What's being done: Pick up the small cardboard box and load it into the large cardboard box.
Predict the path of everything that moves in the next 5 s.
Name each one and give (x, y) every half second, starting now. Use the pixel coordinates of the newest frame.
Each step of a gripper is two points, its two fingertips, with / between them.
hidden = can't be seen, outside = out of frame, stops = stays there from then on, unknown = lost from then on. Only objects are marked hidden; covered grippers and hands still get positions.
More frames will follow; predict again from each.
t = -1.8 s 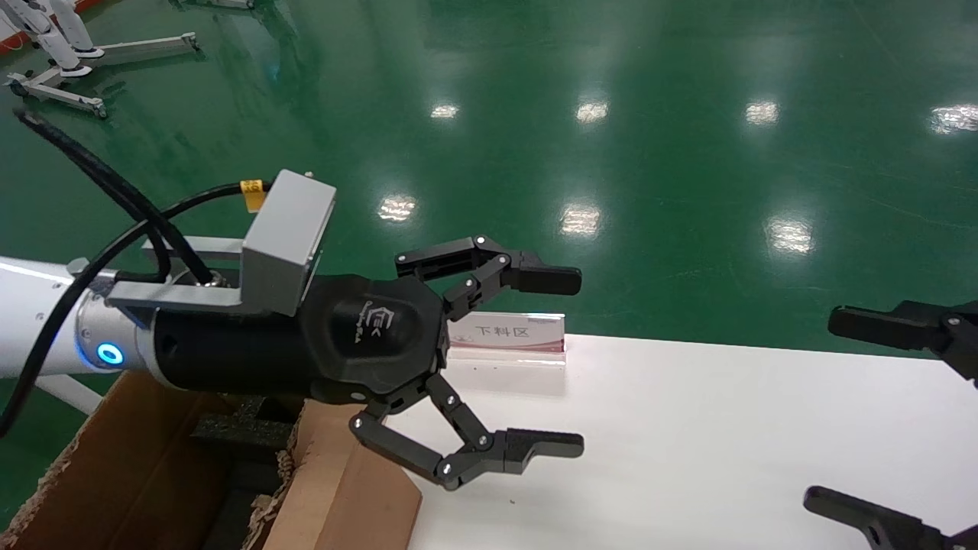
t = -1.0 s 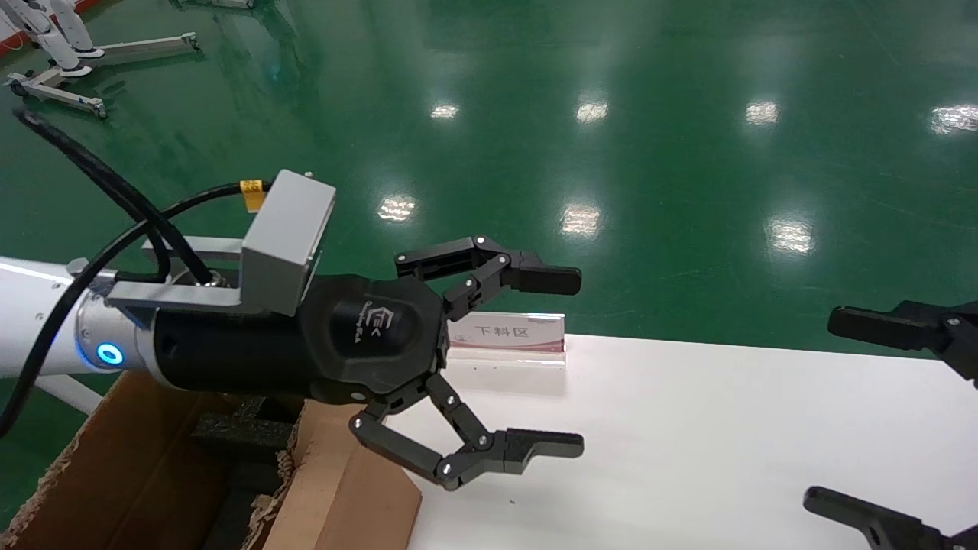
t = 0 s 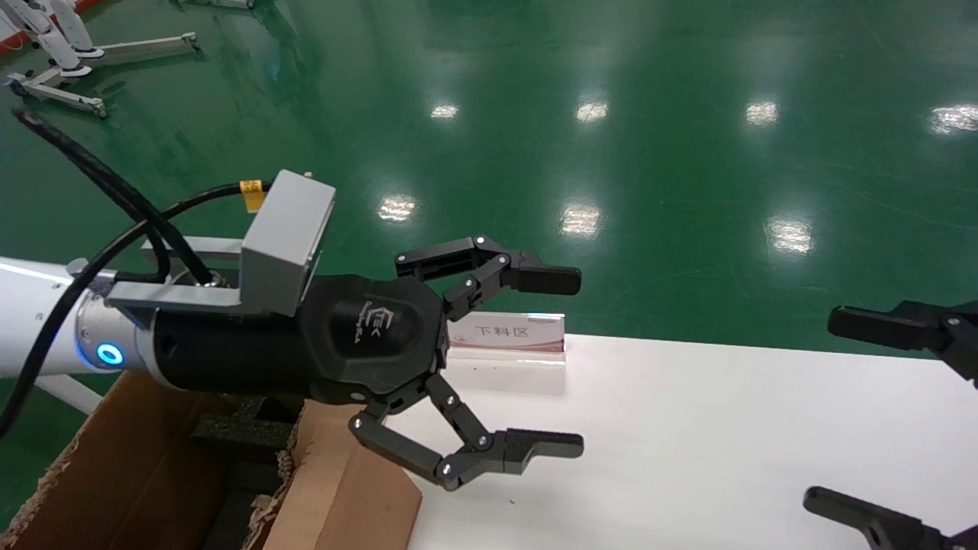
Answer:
robot's left gripper: (572, 450)/(576, 311) (552, 476)/(559, 355) (479, 498)/(496, 408) (407, 460)/(409, 384) (356, 469)/(339, 400) (324, 514)/(300, 446) outside/(291, 484) outside/(304, 495) outside/(312, 493) outside/(314, 493) (343, 548)/(318, 501)

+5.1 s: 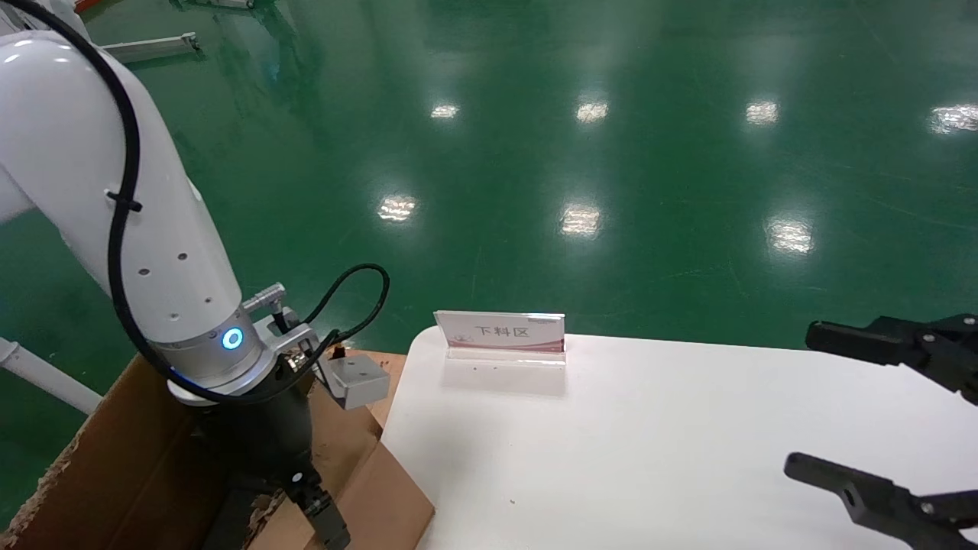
small cardboard box: (329, 522) (358, 460) (321, 380) (239, 286) (117, 370) (42, 494) (51, 498) (64, 495) (72, 496) (81, 498) (92, 493)
robot's left gripper: (343, 546)/(320, 502) (361, 484)/(348, 462) (348, 293)/(336, 280) (255, 232)/(241, 218) (132, 362)/(118, 345) (5, 502)/outside (35, 493)/(14, 485) (77, 487)/(58, 481) (80, 489)/(63, 483) (78, 474)/(60, 468) (89, 466)/(71, 459)
robot's right gripper: (803, 481)/(819, 326) (784, 435)/(794, 353) (780, 402)/(783, 379) (781, 394)/(782, 386) (781, 398)/(783, 383) (782, 424)/(790, 361) (796, 466)/(811, 333) (812, 496)/(829, 319) stops

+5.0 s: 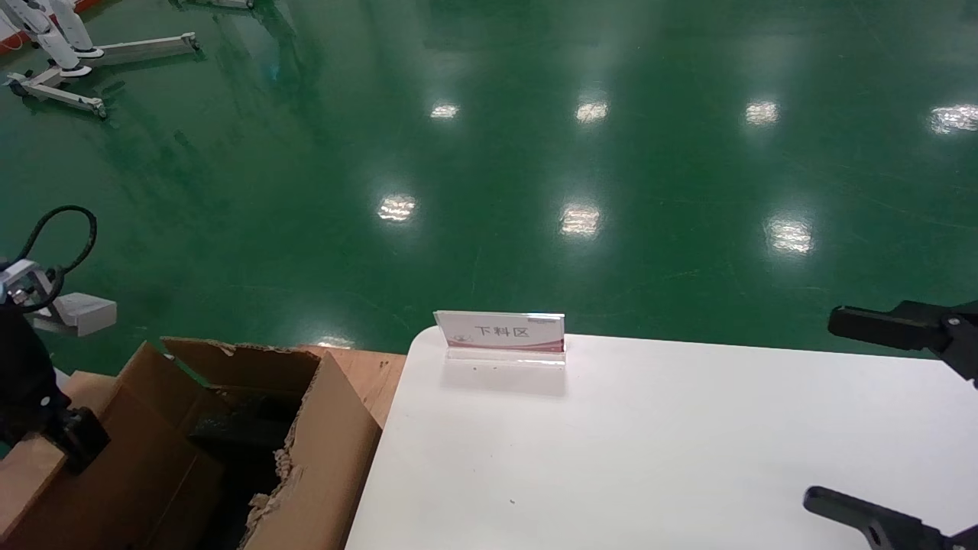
small cardboard box: (92, 493) (95, 495) (102, 504) (110, 513) (118, 521) (122, 533) (156, 539) (189, 546) stops
robot's left gripper: (89, 466)/(71, 459) (95, 467)/(78, 460) (108, 473)/(92, 467) (116, 491)/(101, 485) (121, 501)/(107, 496) (124, 504)/(105, 496) (162, 486)/(127, 469) (240, 424)/(209, 393) (285, 386)/(266, 342) (317, 386)/(302, 339) (370, 395)/(360, 341)

